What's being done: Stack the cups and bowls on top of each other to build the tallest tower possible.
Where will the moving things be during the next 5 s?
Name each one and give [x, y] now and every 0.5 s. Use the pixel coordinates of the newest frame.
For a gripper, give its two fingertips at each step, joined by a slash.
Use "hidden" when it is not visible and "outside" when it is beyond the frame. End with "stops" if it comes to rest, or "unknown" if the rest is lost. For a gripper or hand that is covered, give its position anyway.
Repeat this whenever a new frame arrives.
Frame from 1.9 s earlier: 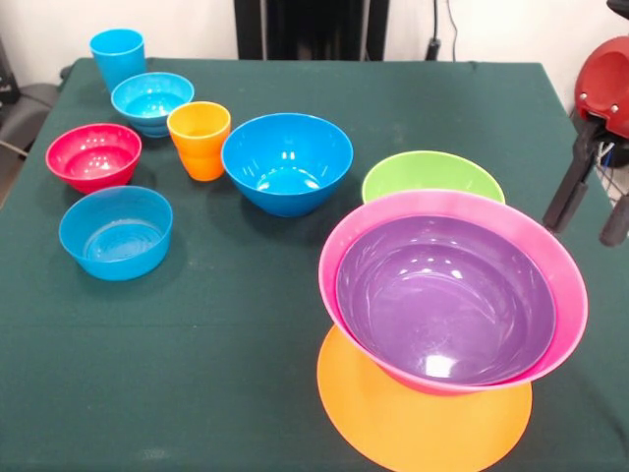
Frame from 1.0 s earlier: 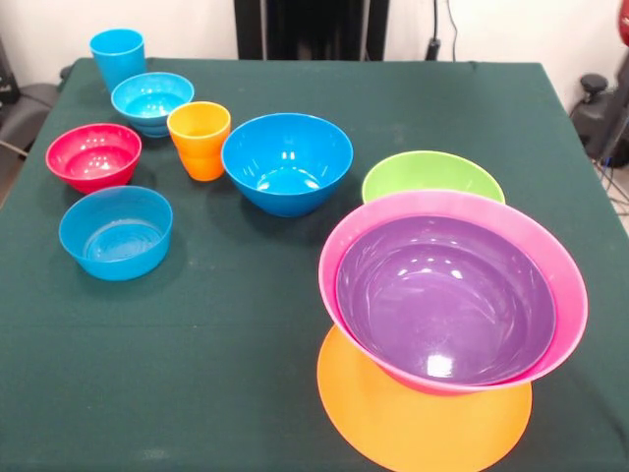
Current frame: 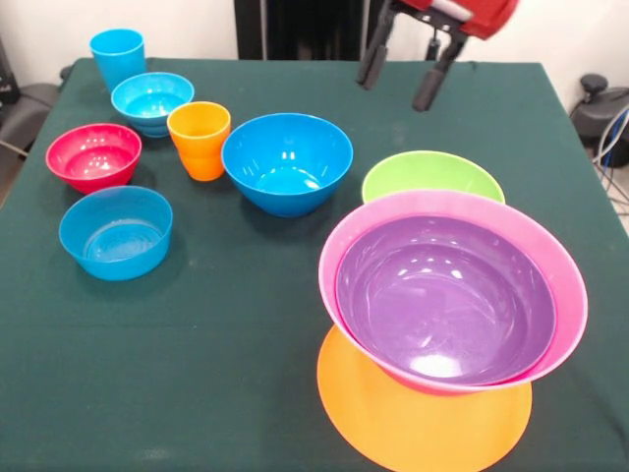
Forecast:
red and black gripper: [365, 85]/[420, 107] [360, 79]/[408, 97] [400, 72]/[442, 87] [444, 73]/[483, 86] [442, 91]/[476, 103] [432, 103]/[465, 114] [424, 108]/[457, 118] [415, 113]/[447, 123] [399, 119]/[433, 129] [432, 129]/[465, 137] [471, 133]/[502, 139]

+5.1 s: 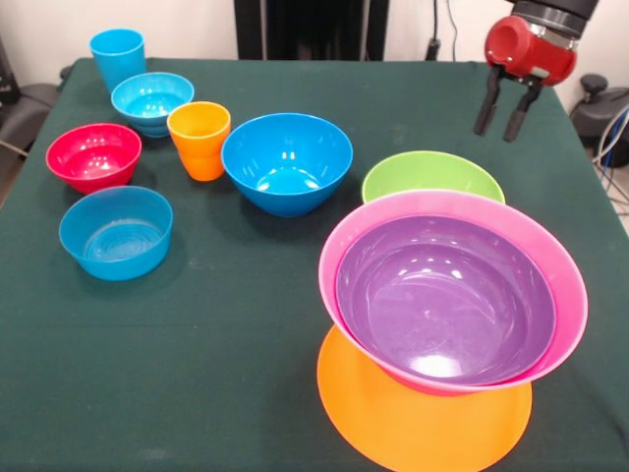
green bowl: [432, 202] [432, 202] [432, 202] [432, 202] [432, 202] [432, 202] [432, 202] [436, 201] [440, 200] [458, 199] [458, 199]
red and black gripper: [479, 133]/[509, 140] [489, 147]/[518, 153] [483, 171]/[508, 176] [475, 181]/[500, 185] [470, 187]/[495, 191] [464, 194]/[490, 198] [465, 196]/[490, 199] [471, 196]/[497, 200] [478, 196]/[502, 200] [488, 198]/[496, 200] [496, 201]/[504, 203]

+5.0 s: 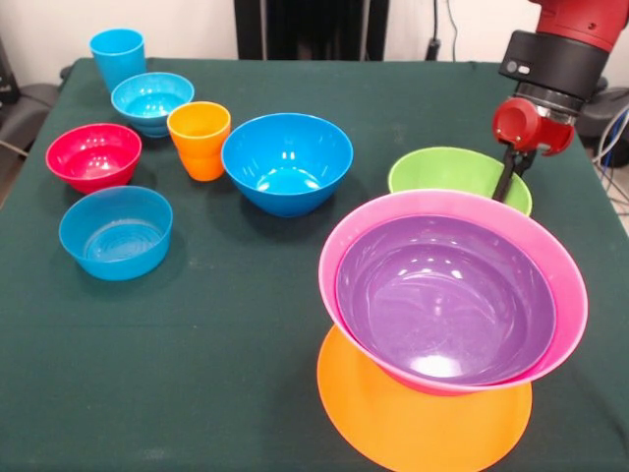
green bowl: [458, 199] [459, 199] [452, 200] [452, 200] [452, 200] [452, 200] [452, 200] [450, 200] [452, 203] [457, 202] [482, 201]
red and black gripper: [496, 201]/[504, 203] [496, 201]/[504, 203] [481, 196]/[506, 200] [476, 194]/[501, 198] [479, 194]/[504, 198] [488, 190]/[515, 193] [501, 184]/[528, 187] [509, 185]/[523, 186] [511, 185]/[520, 187] [515, 181]/[524, 183] [534, 163]/[544, 165]

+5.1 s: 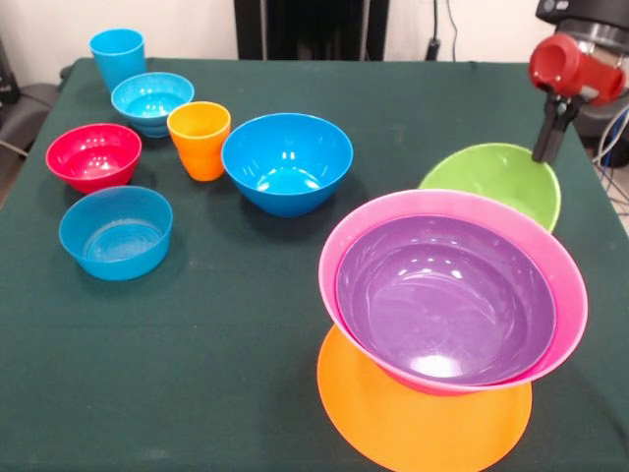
green bowl: [486, 201] [554, 202] [573, 207] stops
red and black gripper: [538, 159]/[548, 161] [550, 123]/[561, 126] [544, 100]/[556, 104] [534, 103]/[546, 107] [529, 121]/[542, 125] [540, 138]/[552, 141] [557, 150]/[568, 153] [559, 157]/[569, 159] [564, 157]/[574, 160] [580, 155]/[591, 157] [595, 156]/[606, 158]

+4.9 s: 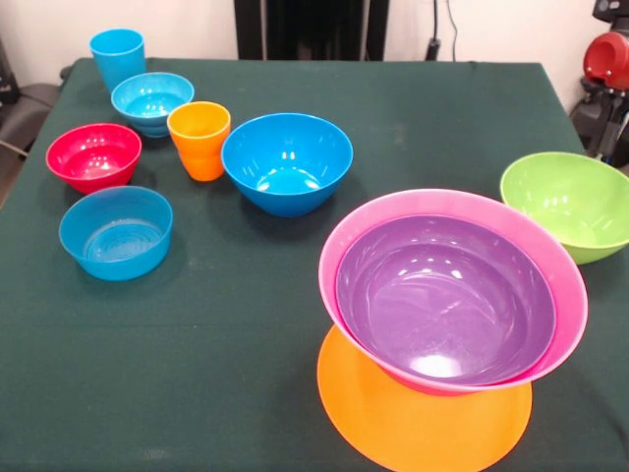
green bowl: [573, 207] [573, 207] [573, 207] [573, 207] [573, 207] [573, 207] [572, 207] [572, 207] [571, 207] [556, 204] [554, 204]
red and black gripper: [593, 154]/[603, 157] [603, 160]/[615, 163] [598, 163]/[627, 169] [610, 174]/[627, 180] [619, 185]/[627, 190] [615, 192]/[627, 198] [599, 199]/[627, 205] [599, 199]/[627, 205] [600, 199]/[627, 205] [608, 201]/[619, 204] [605, 202]/[616, 205]

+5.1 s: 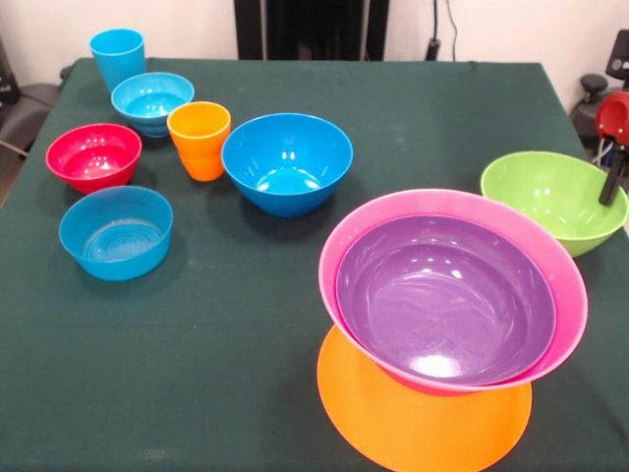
green bowl: [553, 204] [546, 192] [524, 148] [506, 109] [519, 70] [548, 20] hidden hidden [595, 2] [606, 16] [621, 39]
red and black gripper: [604, 203]/[615, 206] [599, 190]/[611, 193] [583, 142]/[596, 145] [568, 101]/[582, 104] [584, 56]/[597, 60] [621, 0]/[627, 4] outside outside outside outside outside

